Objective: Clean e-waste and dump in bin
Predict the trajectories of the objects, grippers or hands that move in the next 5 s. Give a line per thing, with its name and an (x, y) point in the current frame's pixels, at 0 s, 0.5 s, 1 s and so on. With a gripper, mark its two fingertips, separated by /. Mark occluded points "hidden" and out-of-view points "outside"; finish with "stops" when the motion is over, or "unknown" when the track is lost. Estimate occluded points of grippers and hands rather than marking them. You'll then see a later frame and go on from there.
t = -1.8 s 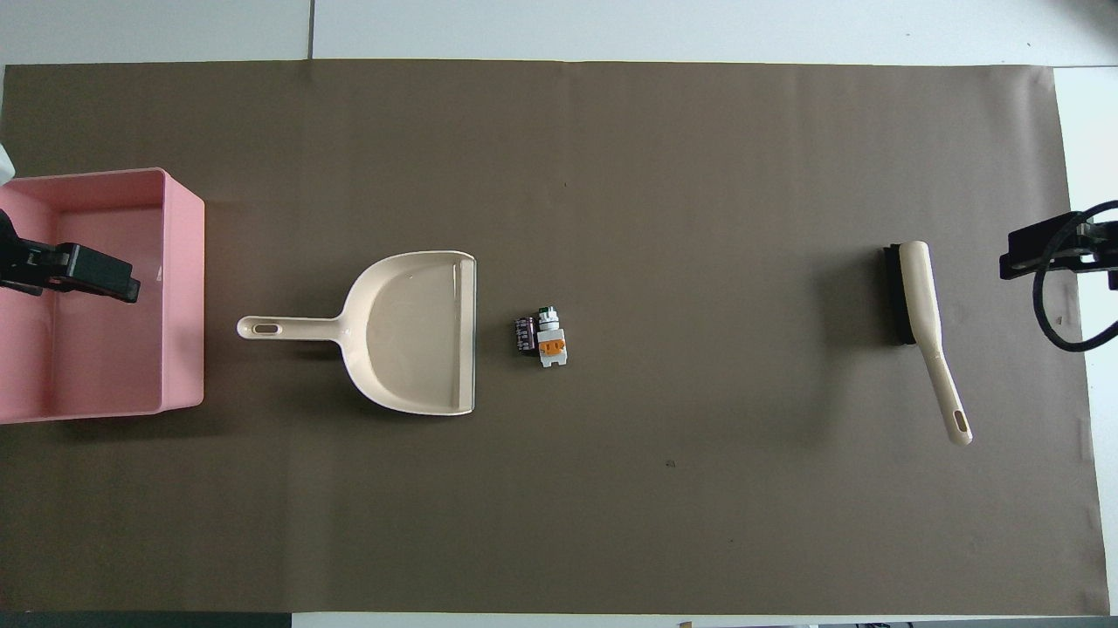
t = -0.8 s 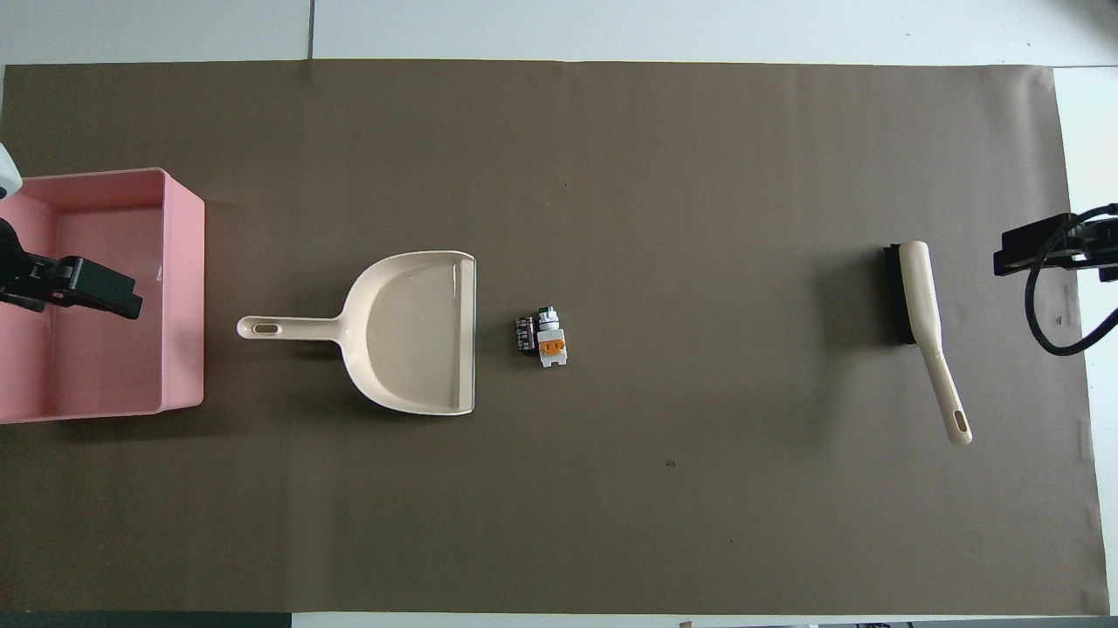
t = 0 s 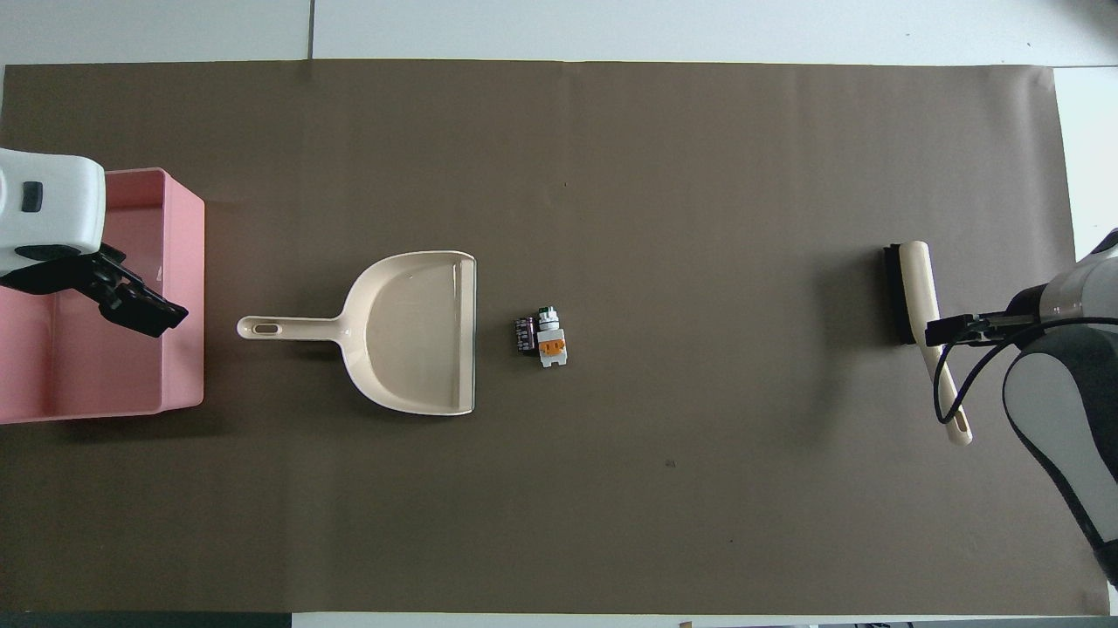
beige dustpan: (395, 333) (395, 333) (395, 333) (395, 333) (395, 333) (394, 333) (390, 335) (394, 337) (409, 339) stops
beige hand brush with black bristles: (924, 328) (924, 328) (924, 328) (922, 328) (908, 306) (791, 329) (687, 368) (617, 402) (549, 407) (477, 401) (478, 390)
small black capacitor: (526, 333) (526, 333) (526, 333) (526, 333) (526, 333) (526, 333) (526, 333) (526, 333) (494, 333) (440, 331) hidden
white push-button switch with orange and green parts: (550, 338) (550, 338) (550, 338) (550, 338) (550, 338) (550, 338) (550, 338) (550, 338) (518, 331) (461, 318) (448, 312)
robot's left gripper: (174, 313)/(117, 260) (242, 325)/(219, 261) (272, 337)/(263, 281) (287, 356)/(284, 305) (304, 360)/(302, 312) (304, 350)/(303, 323) (285, 339)/(285, 317) (302, 335)/(305, 313) (319, 336)/(322, 315) stops
robot's right gripper: (1002, 334)/(931, 336) (982, 361)/(917, 362) (972, 367)/(912, 370) (945, 368)/(927, 370) (934, 348)/(915, 349) (801, 367)/(782, 367) (684, 418)/(665, 417) (637, 442)/(619, 442) (567, 435)/(550, 435) (470, 436)/(452, 434) (469, 431)/(450, 427)

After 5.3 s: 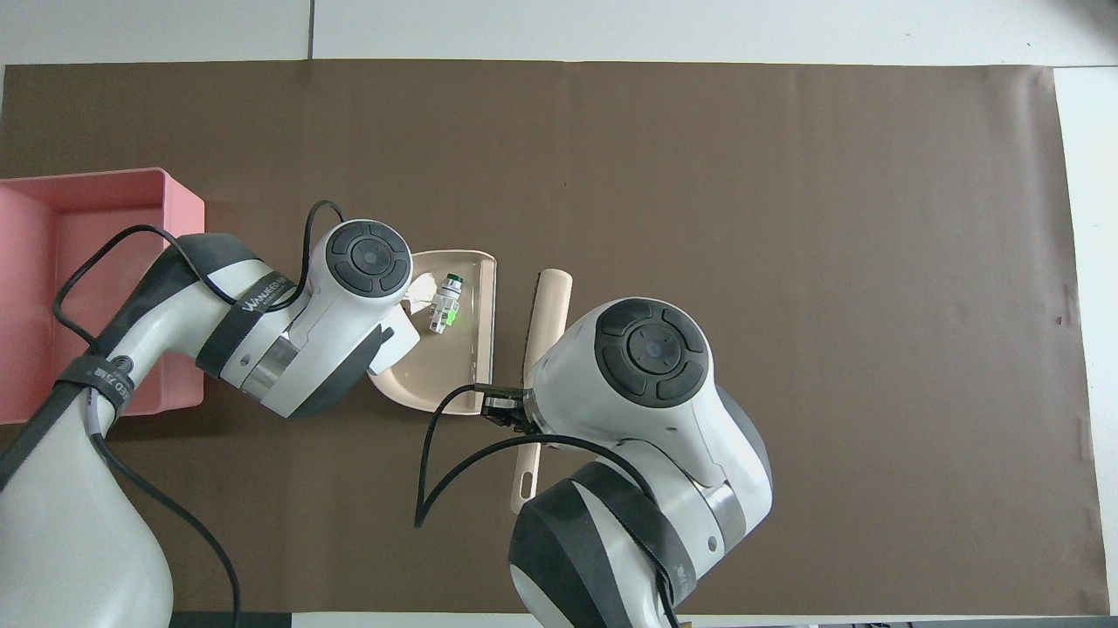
beige dustpan: (414, 330) (371, 309) (273, 279) (155, 267) (62, 273) (19, 267) (14, 263) (12, 266) (4, 262) (30, 255) (175, 279)
beige hand brush with black bristles: (540, 380) (763, 326) (919, 300) (925, 310) (933, 325) stops
small black capacitor: hidden (344, 302) (254, 274) (143, 262) (38, 266) hidden (47, 252) (127, 253) (121, 245) (129, 213) (121, 211)
white push-button switch with orange and green parts: (445, 305) (402, 281) (308, 250) (190, 236) (89, 241) (34, 236) (37, 229) hidden hidden hidden hidden
robot's left gripper: (321, 332)/(323, 311) (276, 316)/(278, 294) (162, 285)/(166, 261) (45, 269)/(51, 244) outside outside outside outside outside outside (36, 286)/(40, 260)
robot's right gripper: (542, 422)/(522, 418) (767, 375)/(745, 370) (942, 347)/(921, 346) (944, 350)/(925, 351) (955, 366)/(937, 367) (973, 360)/(925, 362) (976, 295)/(898, 295) (1002, 269)/(912, 259) (1109, 273)/(1008, 258) (1112, 259)/(1010, 254) (1110, 258)/(1008, 257)

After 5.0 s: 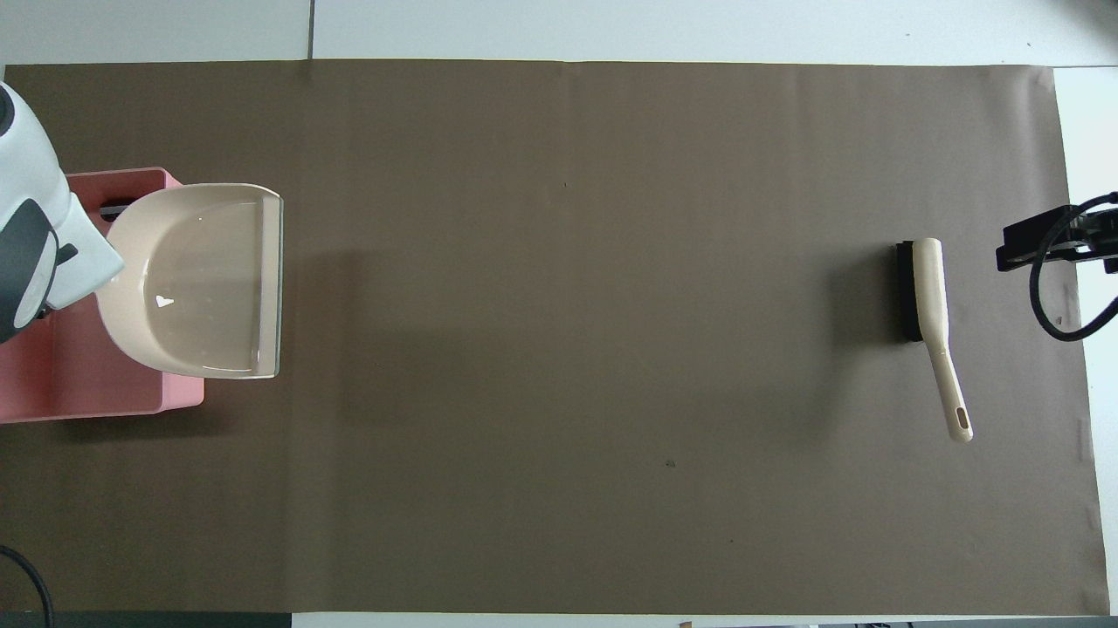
beige dustpan: (176, 279) (342, 317) (421, 341) (436, 346) stops
robot's left gripper: (38, 286)/(41, 261) (239, 329)/(240, 306) (332, 351)/(332, 330) (345, 354)/(346, 333) (306, 364)/(297, 307) (205, 348)/(161, 289) (222, 329)/(151, 307) (154, 303)/(75, 296) (142, 309)/(54, 313) (134, 302)/(45, 307) (123, 284)/(31, 287)
robot's right gripper: (1110, 258)/(1008, 257) (1113, 276)/(1009, 276) (1101, 282)/(999, 281) stops

